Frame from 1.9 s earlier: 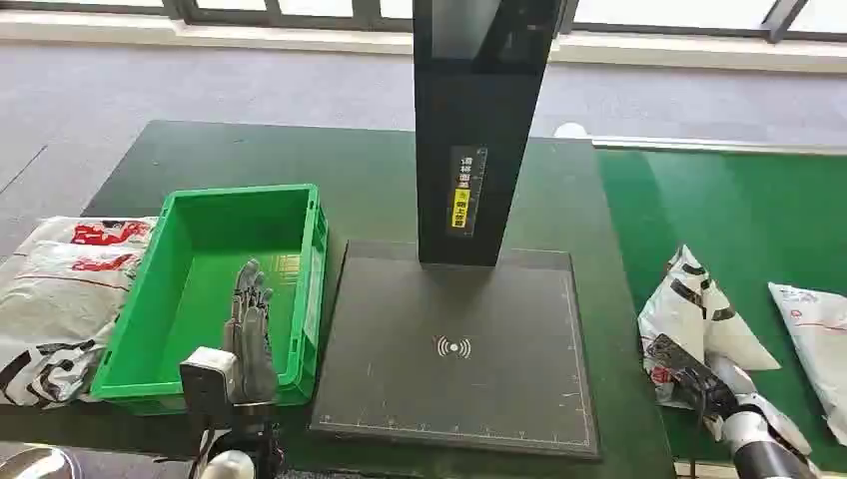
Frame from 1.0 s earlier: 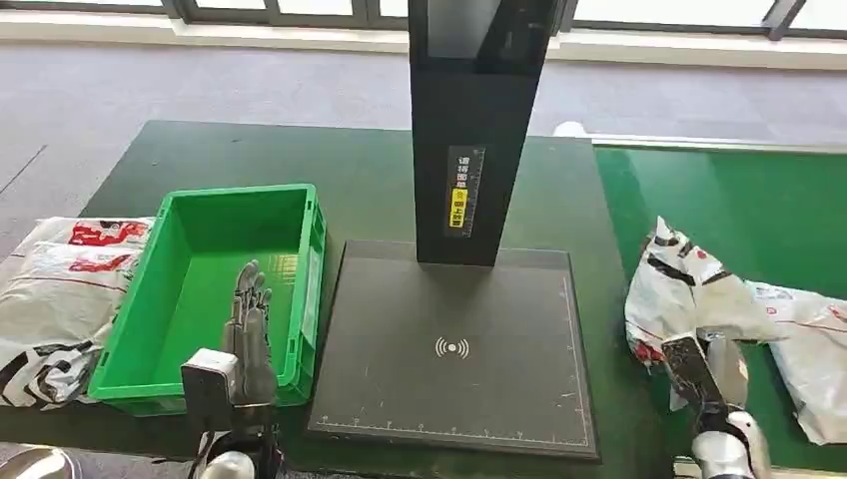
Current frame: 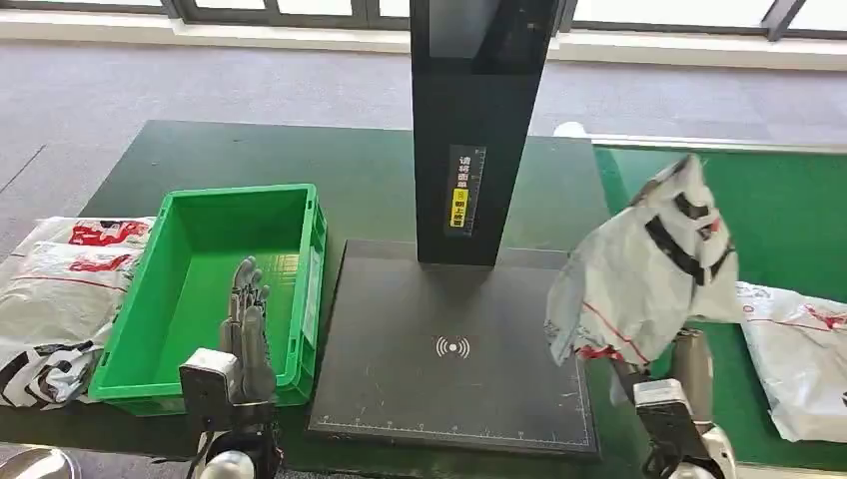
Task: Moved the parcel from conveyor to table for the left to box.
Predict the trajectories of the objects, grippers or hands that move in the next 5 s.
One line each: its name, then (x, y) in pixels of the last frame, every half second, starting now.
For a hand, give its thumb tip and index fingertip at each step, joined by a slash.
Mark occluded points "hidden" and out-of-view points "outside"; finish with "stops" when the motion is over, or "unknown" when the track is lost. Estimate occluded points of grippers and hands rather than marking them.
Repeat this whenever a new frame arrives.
white plastic parcel: (646, 267) (557, 284) (468, 302) (426, 311) (409, 315) (409, 315) (409, 315) (409, 315) (409, 315) (410, 321) (410, 323)
white plastic parcel: (802, 361) (787, 358) (772, 355) (763, 356) (752, 356) (740, 356) (728, 356) (713, 356) (706, 357) stops
left robot hand: (253, 308)/(251, 258) (267, 302)/(268, 253) (282, 296)/(285, 249) (287, 295)/(289, 248) (286, 293)/(283, 244) (281, 291)/(269, 238) (286, 281)/(247, 225) (348, 301)/(318, 237) (351, 313)/(332, 249) (363, 342)/(364, 282) (363, 344)/(367, 286)
right robot hand: (622, 355)/(664, 323) (551, 361)/(581, 329) (479, 368)/(498, 336) (454, 386)/(466, 334) (459, 390)/(471, 327) (486, 385)/(500, 316) (544, 400)/(573, 304) (577, 395)/(636, 299) (572, 386)/(635, 299) (569, 381)/(632, 297) (573, 378)/(636, 296)

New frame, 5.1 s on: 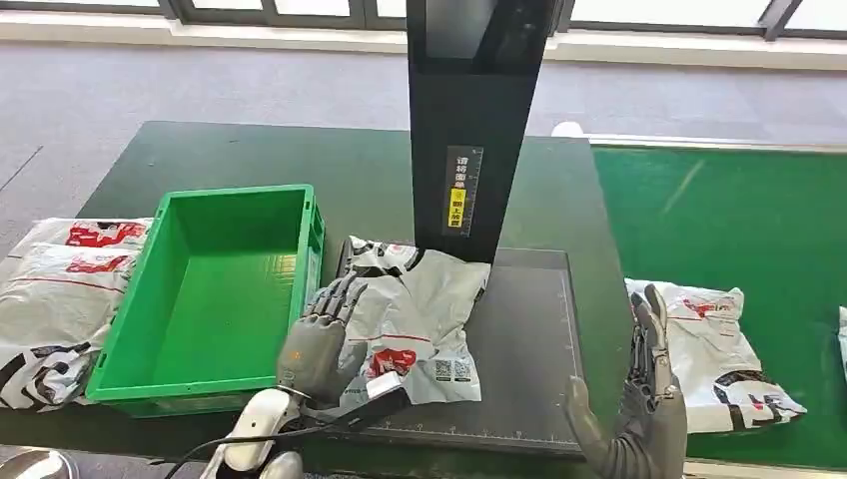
white plastic parcel: (410, 323) (410, 323) (410, 323) (409, 323) (406, 323) (399, 322) (380, 317) (361, 312) (317, 296) (236, 261) (178, 228)
white plastic parcel: (844, 355) (841, 366) (836, 371) (830, 372) (825, 375) (818, 376) (814, 377) (810, 378) stops
left robot hand: (363, 343)/(365, 284) (375, 340)/(378, 279) (400, 323)/(404, 257) (424, 320)/(434, 255) (432, 347)/(452, 296) (425, 341)/(437, 292) (397, 330)/(391, 286) (369, 319)/(345, 279) (312, 307)/(269, 270) (218, 280)/(158, 246) (167, 216)/(114, 194)
right robot hand: (574, 377)/(637, 296) (574, 377)/(637, 296) (567, 378)/(631, 293) (561, 373)/(622, 286) (553, 369)/(607, 282) (546, 368)/(597, 280) (558, 363)/(612, 278) (570, 359)/(626, 276) (580, 356)/(638, 276) (587, 357)/(646, 278) (588, 354)/(648, 274)

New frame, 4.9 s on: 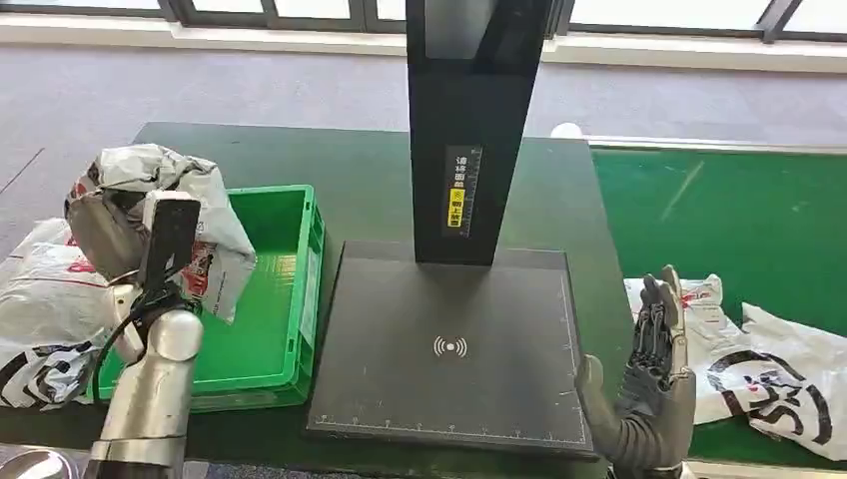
white plastic parcel: (172, 225) (201, 238) (169, 249) (138, 259) (127, 265) (216, 249) (250, 227) (246, 224) (233, 226) (220, 229) (213, 238)
white plastic parcel: (807, 378) (807, 378) (807, 378) (807, 378) (807, 378) (803, 380) (800, 381) (796, 381) (792, 382) stops
left robot hand: (159, 214)/(103, 193) (199, 222)/(156, 196) (168, 233)/(119, 216) (138, 243)/(82, 236) (124, 246)/(69, 243) (218, 222)/(167, 180) (246, 213)/(211, 160) (245, 212)/(212, 159) (236, 213)/(201, 163) (227, 218)/(190, 173) (210, 236)/(166, 192)
right robot hand: (590, 357)/(650, 277) (580, 340)/(641, 262) (573, 336)/(633, 261) (566, 332)/(626, 261) (560, 329)/(617, 259) (569, 344)/(631, 271) (572, 346)/(636, 273) (575, 342)/(635, 271) (577, 336)/(634, 267) (580, 331)/(636, 266) (590, 332)/(650, 271)

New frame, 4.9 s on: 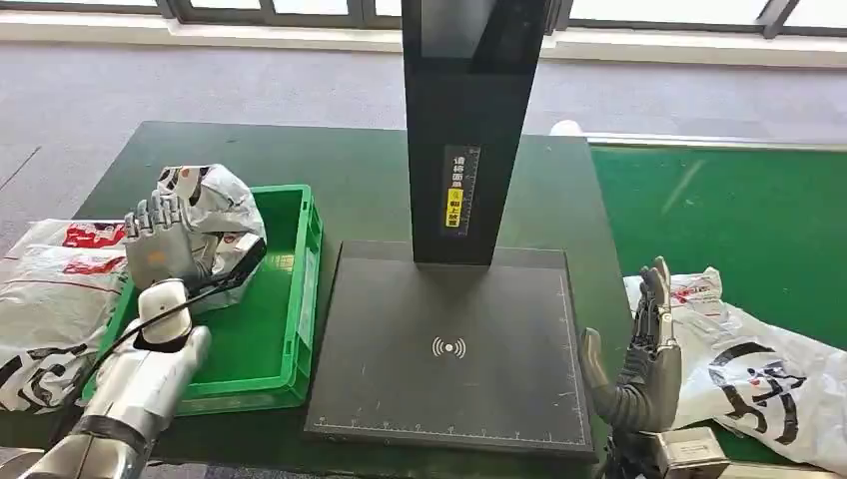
white plastic parcel: (209, 236) (228, 247) (230, 278) (230, 291) stops
white plastic parcel: (693, 349) (693, 349) (693, 349) (693, 349) (693, 349) (693, 349) (693, 349) (693, 351) (683, 348) (679, 345) (678, 342)
white plastic parcel: (789, 382) (789, 382) (789, 382) (789, 382) (789, 382) (789, 382) (789, 382) (789, 388) (783, 394) (780, 397) (777, 398)
left robot hand: (217, 239)/(177, 196) (184, 224)/(120, 176) (188, 211)/(150, 162) (217, 222)/(190, 170) (263, 247)/(237, 193) (310, 273)/(284, 216) (326, 295)/(299, 233) (327, 295)/(299, 232) (327, 293)/(298, 231) (323, 296)/(293, 235) (319, 301)/(287, 241)
right robot hand: (589, 329)/(647, 270) (594, 344)/(662, 277) (594, 354)/(662, 291) (608, 361)/(669, 303) (632, 366)/(682, 313) (655, 371)/(695, 324) (718, 371)/(770, 332) (721, 387)/(754, 363) (688, 383)/(706, 360) (671, 373)/(687, 349) (659, 362)/(675, 338)

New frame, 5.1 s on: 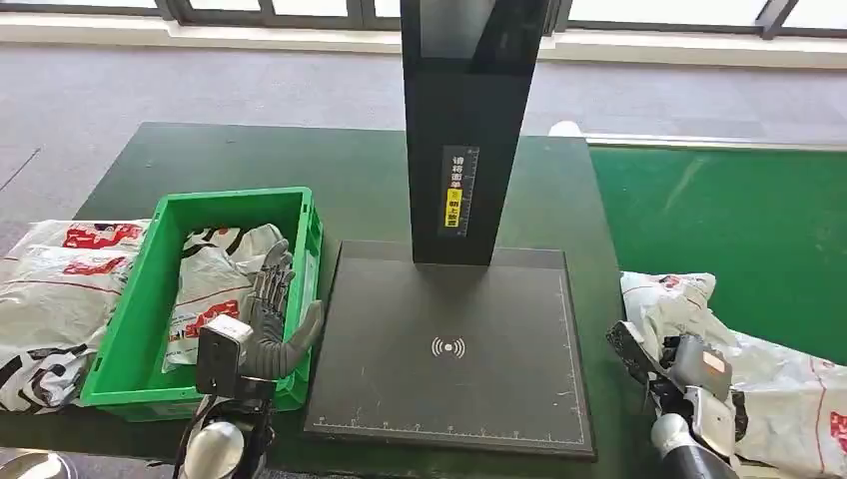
white plastic parcel: (678, 341) (678, 332) (678, 323) (605, 266) (522, 291) (429, 344) (401, 359) (410, 347) stops
white plastic parcel: (777, 398) (776, 398) (774, 398) (768, 396) (763, 395) (760, 394) (758, 393) (756, 388) (750, 382) (744, 378) (735, 376)
left robot hand: (318, 302)/(286, 242) (316, 303)/(285, 243) (314, 304)/(283, 245) (307, 312)/(272, 253) (315, 306)/(281, 247) (326, 294)/(295, 236) (328, 295)/(296, 239) (327, 294)/(296, 238) (327, 294)/(295, 237) (330, 294)/(298, 236) (384, 331)/(374, 261)
right robot hand: (656, 360)/(672, 336) (656, 360)/(672, 337) (656, 360)/(672, 339) (612, 360)/(639, 337) (555, 361)/(577, 331) (474, 376)/(495, 336) (463, 380)/(476, 339) (484, 349)/(490, 308) (522, 338)/(548, 285) (558, 346)/(588, 283) (578, 359)/(607, 286)

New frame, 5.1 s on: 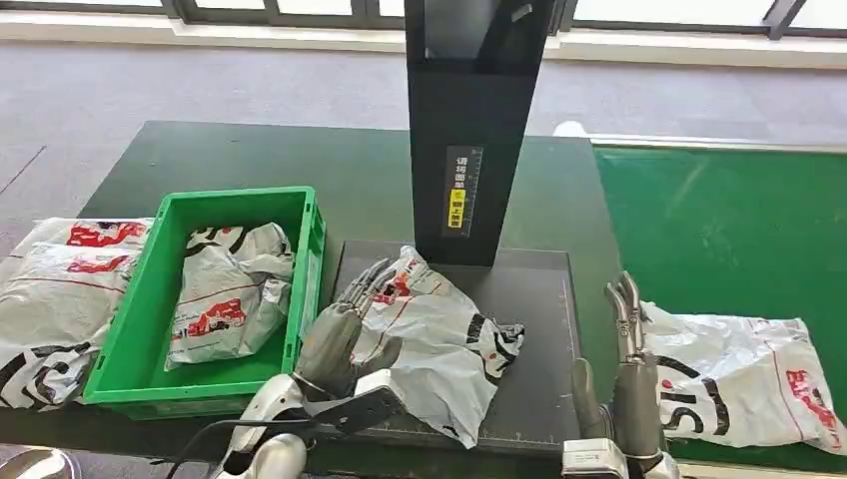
white plastic parcel: (417, 347) (418, 346) (419, 345) (416, 343) (408, 342) (377, 316) (331, 275) (285, 233) (245, 213) (206, 198) (231, 243)
left robot hand: (397, 340)/(393, 267) (430, 360)/(443, 298) (462, 381)/(494, 328) (479, 393)/(515, 350) (474, 393)/(493, 357) (427, 351)/(428, 321) (354, 282)/(335, 256) (281, 212)/(241, 190) (237, 174)/(194, 155) (201, 143)/(159, 127) (246, 188)/(213, 168)
right robot hand: (581, 361)/(610, 287) (564, 347)/(599, 277) (547, 334)/(589, 268) (538, 328)/(584, 265) (540, 334)/(587, 271) (542, 336)/(593, 274) (544, 337)/(600, 275) (546, 337)/(606, 275) (549, 336)/(612, 274) (552, 333)/(617, 273) (559, 334)/(625, 275)

